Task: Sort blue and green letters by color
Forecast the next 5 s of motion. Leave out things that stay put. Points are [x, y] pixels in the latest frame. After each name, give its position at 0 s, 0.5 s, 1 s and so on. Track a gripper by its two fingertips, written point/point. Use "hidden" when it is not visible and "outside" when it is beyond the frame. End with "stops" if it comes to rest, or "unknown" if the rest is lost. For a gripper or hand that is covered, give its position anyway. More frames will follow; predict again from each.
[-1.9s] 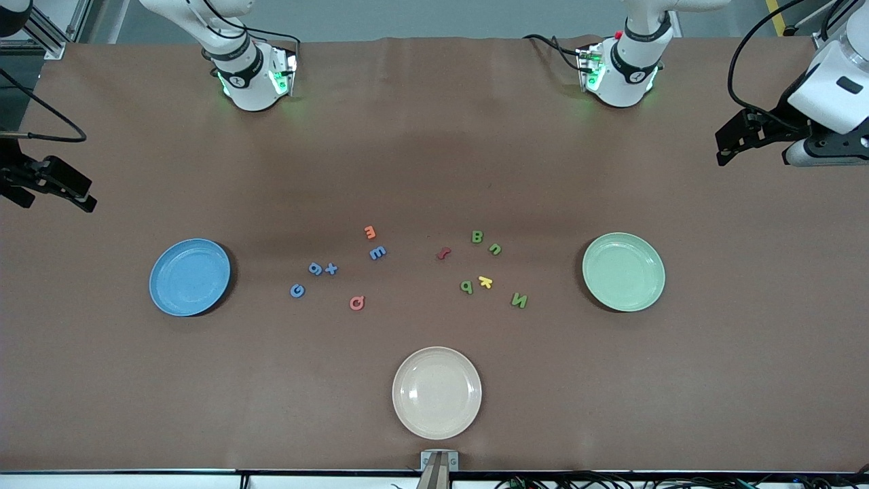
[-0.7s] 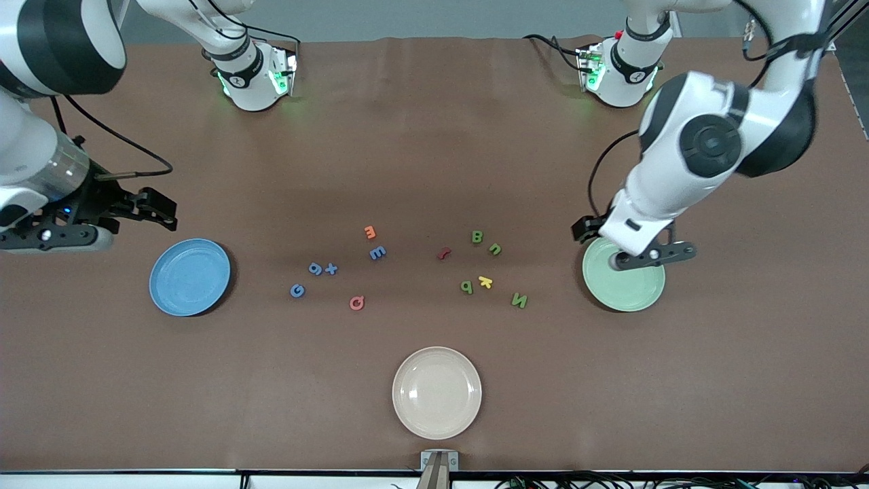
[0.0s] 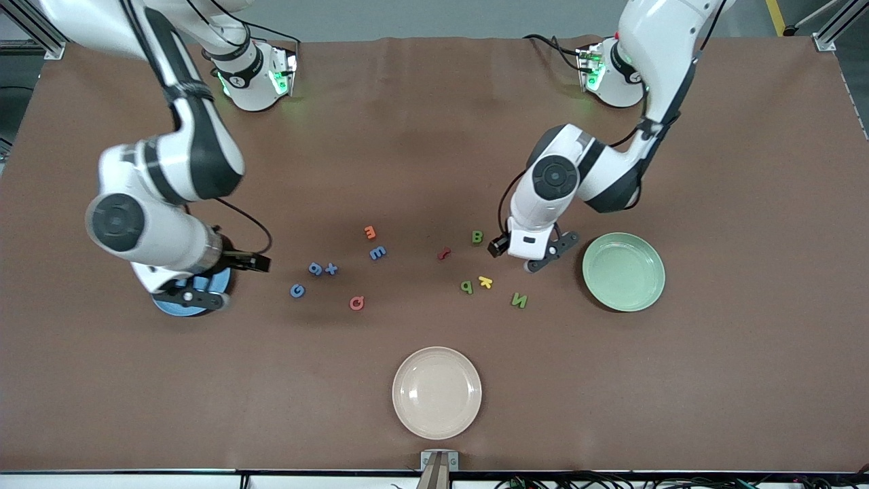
blue capital letter G: [297, 291] [297, 291] [297, 291] [297, 291] [297, 291] [297, 291] hidden hidden hidden hidden [187, 270]
robot's left gripper: [498, 252]/[523, 235] [493, 261]/[512, 241] [485, 260]/[503, 240] [490, 256]/[497, 248] [517, 262]/[524, 255] [594, 265]/[603, 258] [634, 269]/[642, 262] [616, 279]/[642, 260] [530, 263]/[555, 242] [473, 251]/[492, 228] [473, 252]/[482, 224]
robot's right gripper: [225, 261]/[265, 267] [275, 273]/[308, 283] [286, 283]/[312, 291] [287, 285]/[307, 292] [288, 286]/[306, 292] [291, 289]/[304, 293] [291, 286]/[302, 290] [232, 276]/[245, 277] [175, 274]/[188, 272] [173, 271]/[185, 269] [167, 272]/[195, 267]

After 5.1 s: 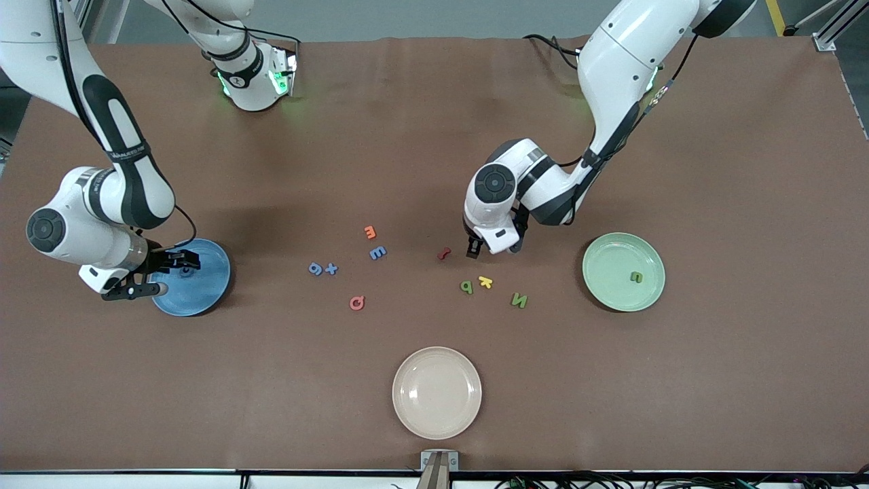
robot's left gripper: [473, 250]/[480, 222] [477, 246]/[481, 220] [479, 245]/[483, 233] [519, 275]/[525, 264] [584, 280]/[592, 269] [618, 280]/[627, 269] [604, 290]/[627, 263] [542, 303]/[558, 271] [515, 311]/[525, 281] [514, 310]/[523, 285] [525, 310]/[530, 299]
robot's right gripper: [170, 270]/[198, 266] [223, 262]/[251, 269] [274, 260]/[300, 274] [292, 261]/[320, 279] [301, 264]/[325, 279] [307, 266]/[324, 278] [308, 266]/[324, 276] [310, 267]/[322, 275] [310, 266]/[321, 273] [265, 259]/[278, 265] [209, 262]/[222, 263]

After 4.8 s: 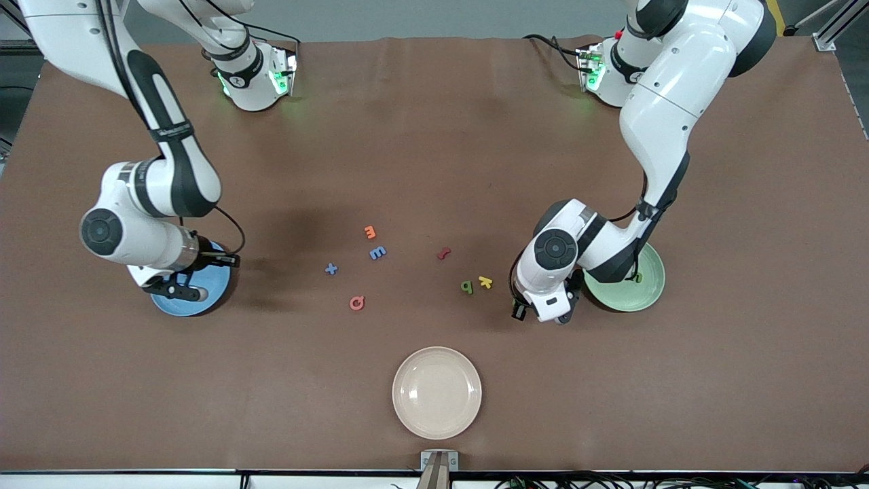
robot's left gripper: [518, 309]/[523, 295] [560, 308]/[567, 297] [607, 287]/[616, 276] [618, 274]/[628, 264] [622, 273]/[632, 264] [629, 273]/[639, 264] [628, 269]/[638, 260] [624, 268]/[634, 259] [619, 278]/[645, 255] [573, 276]/[602, 255] [539, 279]/[566, 255]
robot's right gripper: [225, 260]/[238, 263] [190, 268]/[204, 267] [196, 270]/[210, 269] [192, 270]/[215, 267] [212, 265]/[246, 265] [265, 260]/[300, 265] [298, 256]/[329, 269] [310, 261]/[336, 274] [319, 266]/[337, 274] [324, 267]/[337, 273] [327, 268]/[335, 272]

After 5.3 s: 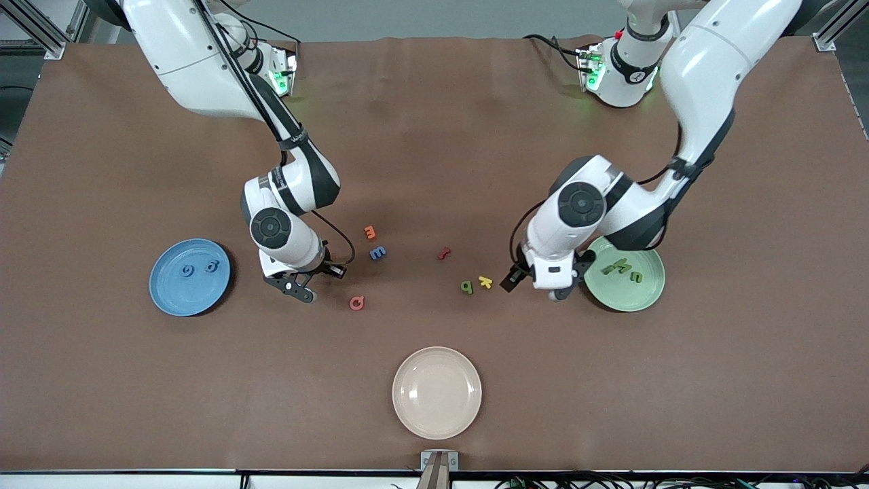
robot's left gripper: [508, 285]/[528, 260] [473, 295]/[485, 271] [463, 296]/[474, 275] [463, 295]/[473, 276] [465, 292]/[470, 282] [500, 297]/[506, 286] [553, 285]/[561, 274] [605, 274]/[614, 265] [623, 278]/[637, 264] [625, 288]/[659, 265] [682, 254]/[734, 235]
robot's right gripper: [326, 268]/[334, 272] [286, 266]/[295, 269] [217, 263]/[227, 263] [188, 264]/[198, 264] [187, 261]/[196, 260] [182, 262]/[203, 260] [187, 264]/[221, 260] [234, 261]/[269, 258] [282, 250]/[317, 254] [331, 246]/[360, 263] [360, 251]/[383, 274]

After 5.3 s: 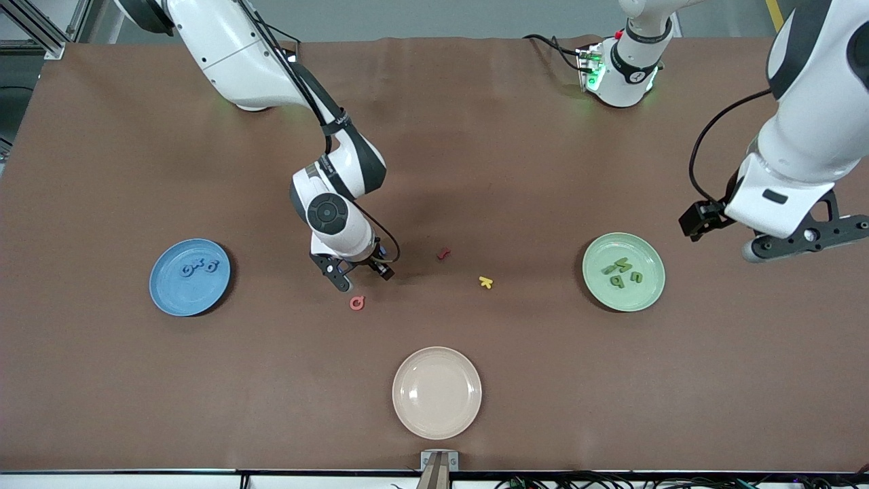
blue letter E: [377, 253] hidden hidden hidden hidden hidden hidden hidden hidden hidden [193, 296]
robot's left gripper: [695, 237]/[754, 223] [740, 190]/[802, 185] [747, 172]/[808, 168] [745, 172]/[805, 168] [745, 172]/[805, 169] [750, 170]/[810, 166] [752, 171]/[812, 167] [746, 175]/[806, 171] [743, 175]/[802, 171] [748, 170]/[810, 167] [725, 175]/[785, 174]
robot's right gripper: [367, 251]/[387, 271] [371, 252]/[385, 267] [372, 245]/[386, 260] [373, 244]/[386, 257] [377, 247]/[384, 255] [374, 249]/[381, 256] [317, 257]/[326, 262] [223, 272]/[234, 274] [174, 282]/[184, 283] [188, 289]/[198, 290] [186, 289]/[202, 289]

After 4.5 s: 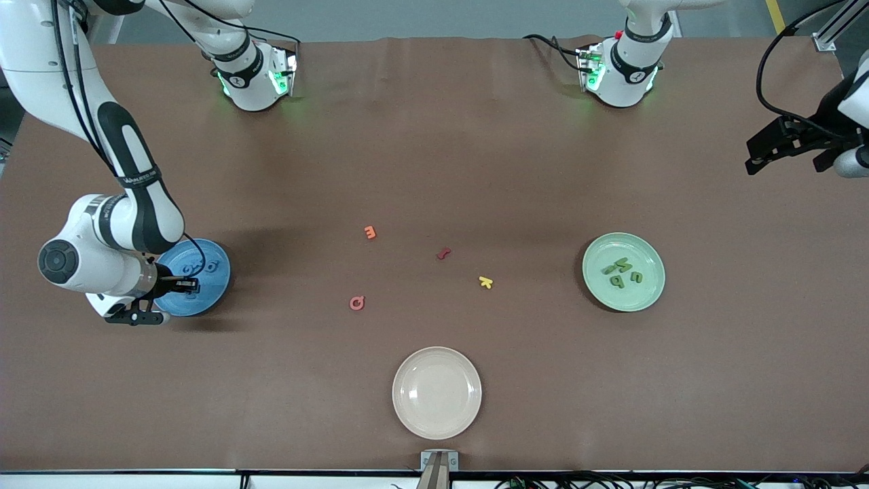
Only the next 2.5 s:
robot's left gripper: [750, 171]/[812, 167] [728, 174]/[788, 173] [720, 174]/[780, 174] [728, 171]/[788, 169] [730, 167]/[790, 165] [738, 158]/[799, 155]
robot's right gripper: [187, 289]/[197, 289] [187, 289]/[201, 290] [166, 280]/[201, 280] [117, 229]/[160, 231] [62, 185]/[113, 188] [40, 181]/[95, 184]

